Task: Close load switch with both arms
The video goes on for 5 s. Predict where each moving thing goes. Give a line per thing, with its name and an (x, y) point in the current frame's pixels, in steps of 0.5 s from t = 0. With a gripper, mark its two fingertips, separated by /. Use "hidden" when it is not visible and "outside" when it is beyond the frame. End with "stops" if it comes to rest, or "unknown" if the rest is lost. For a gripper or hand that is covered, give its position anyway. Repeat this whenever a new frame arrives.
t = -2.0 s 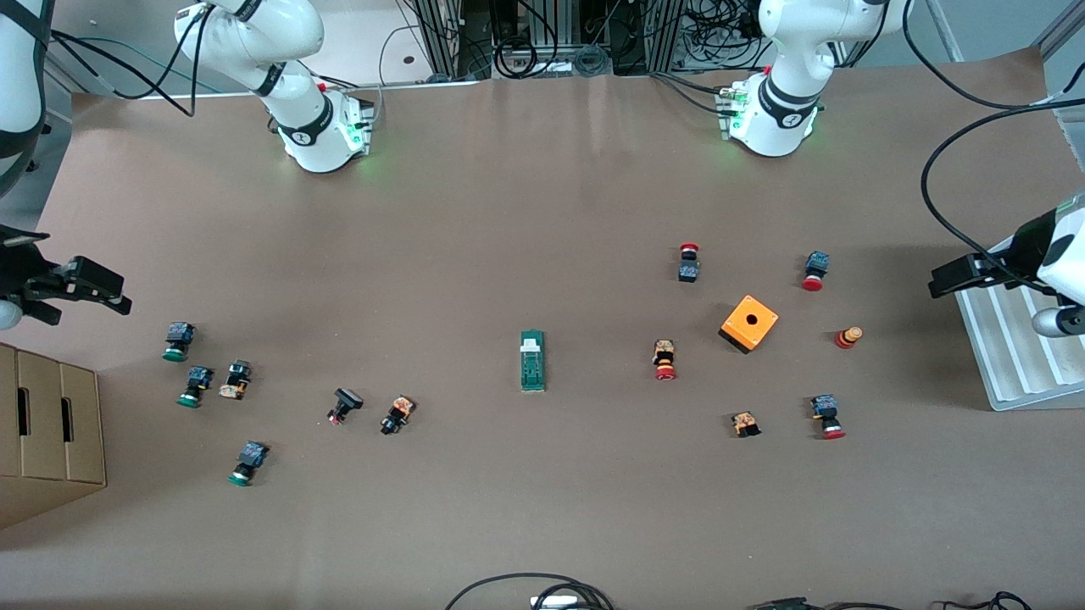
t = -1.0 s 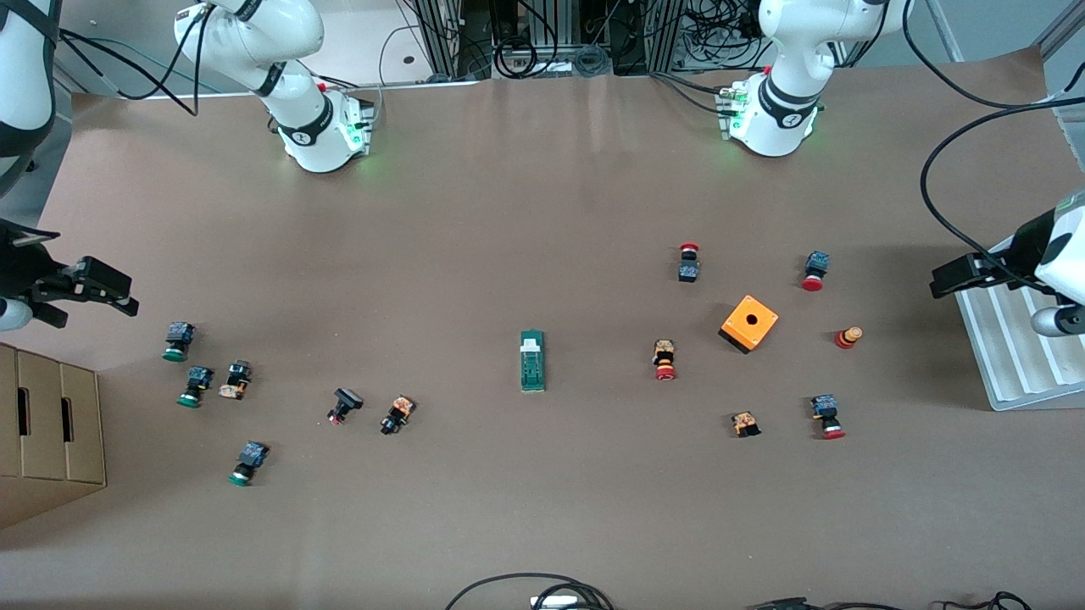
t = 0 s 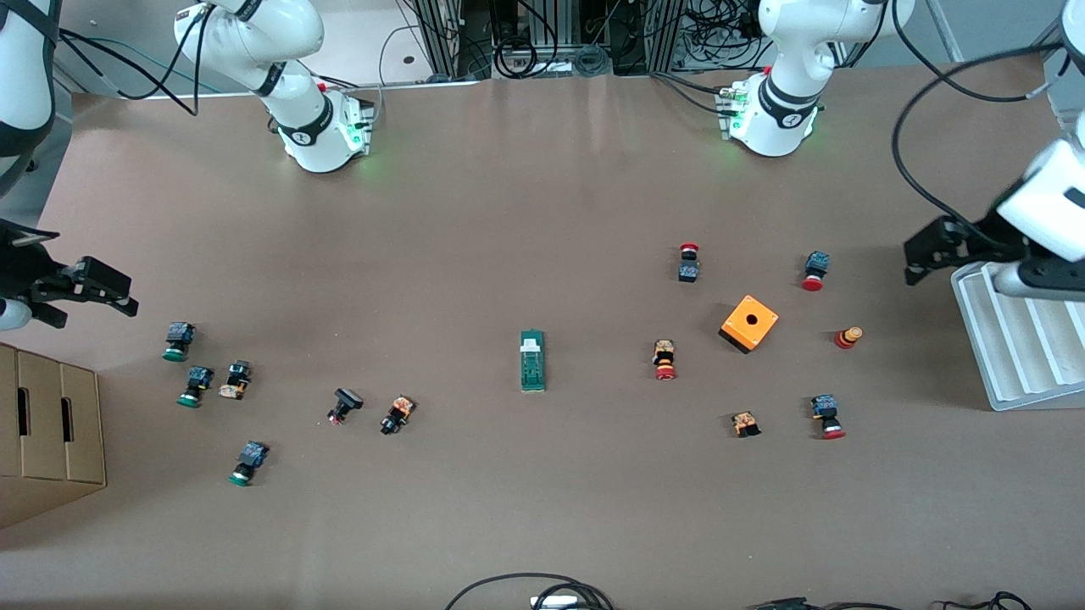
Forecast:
robot's left gripper: (909, 278)/(989, 283) (760, 212)/(838, 216) (608, 173)/(686, 174) (511, 200)/(578, 195) (473, 244)/(530, 235) (473, 290)/(524, 282) (483, 319)/(531, 314) (501, 334)/(545, 328) (509, 345)/(553, 339) stops
robot's right gripper: (53, 318)/(123, 307) (53, 318)/(122, 307) (53, 318)/(122, 307) (53, 318)/(122, 307) (48, 318)/(118, 308) (77, 334)/(142, 324) (128, 342)/(188, 330) (236, 349)/(287, 347) (349, 341)/(399, 354) (431, 323)/(473, 350) (478, 314)/(512, 348)

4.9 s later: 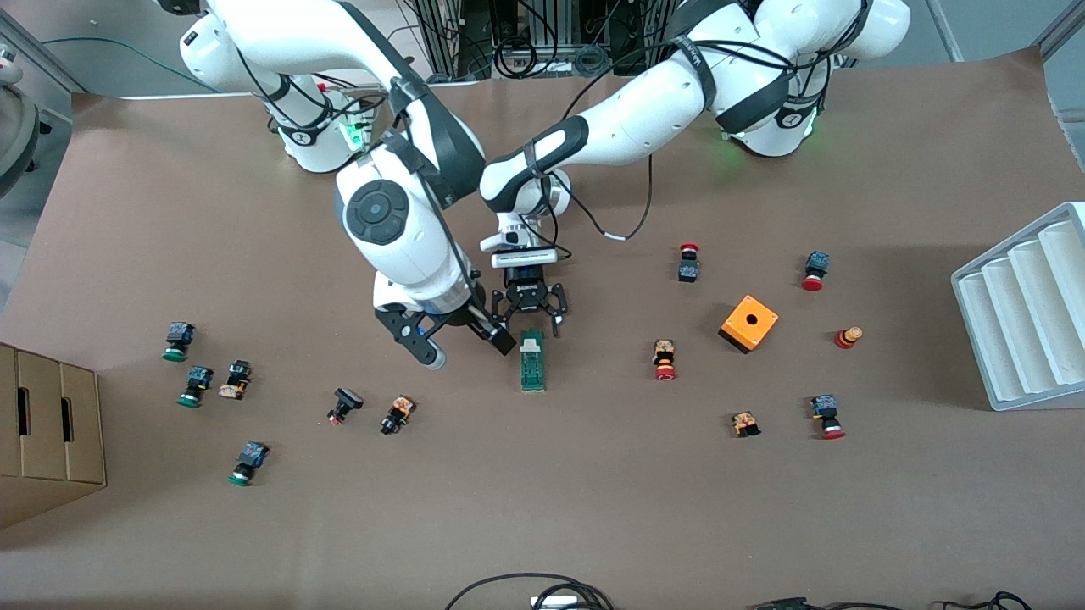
robot's right gripper: (469, 315)/(505, 348) (499, 314)/(527, 351) (513, 319)/(534, 359) (519, 330)/(537, 369) (523, 330)/(541, 369) (523, 331)/(541, 369) (522, 336)/(537, 370) (521, 341)/(533, 369) (523, 338)/(533, 364) stops

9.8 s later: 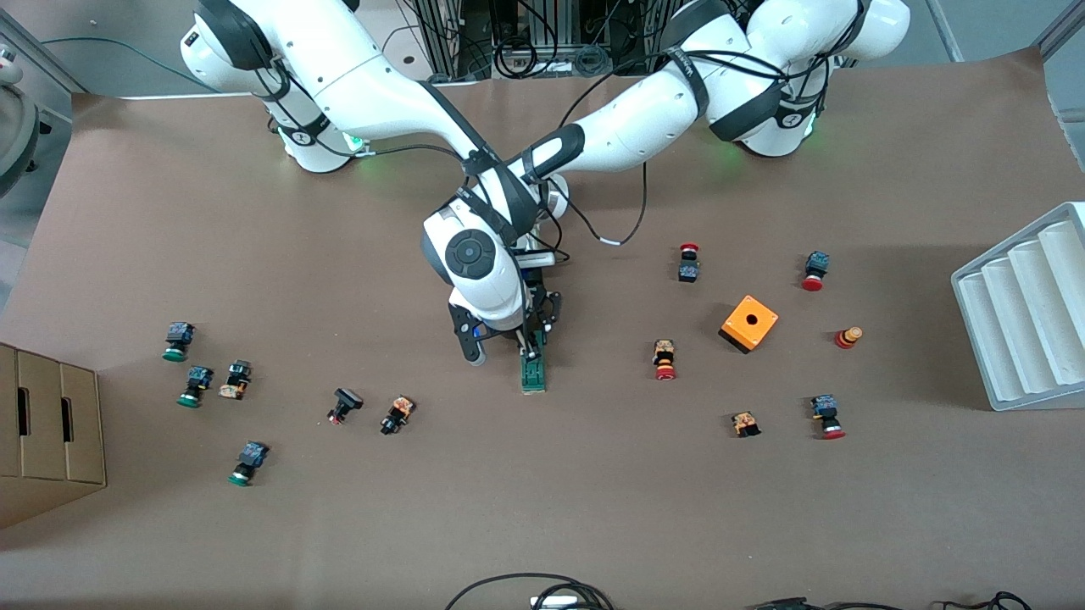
white-tipped load switch lever: (531, 352) (531, 360) (531, 368) (531, 376) (531, 381) stops
robot's right gripper: (529, 342)/(532, 350) (532, 360)/(535, 367) (533, 362)/(536, 370) (533, 368)/(536, 377) (531, 377)/(534, 388) (531, 381)/(534, 391) (531, 385)/(534, 395) (529, 384)/(534, 402) (485, 371)/(501, 417) (365, 335)/(394, 377) (211, 319)/(253, 341)

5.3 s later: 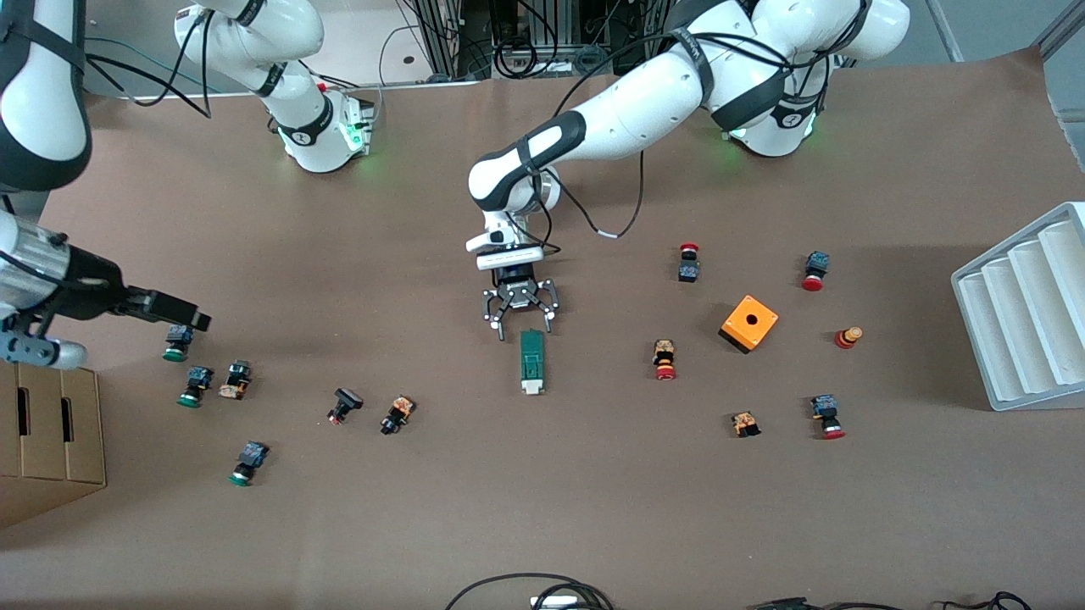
robot's left gripper: (505, 342)/(548, 334) (487, 327)/(533, 319) (479, 307)/(527, 297) (476, 284)/(527, 276) (491, 252)/(549, 246) (519, 234)/(582, 233) (586, 229)/(662, 232) (686, 253)/(767, 254) (808, 283)/(883, 273) (952, 288)/(1016, 267) (980, 278)/(1042, 256)
robot's right gripper: (150, 314)/(199, 322) (66, 288)/(128, 282) (65, 293)/(129, 286) (53, 297)/(118, 291) (58, 300)/(123, 294) stops

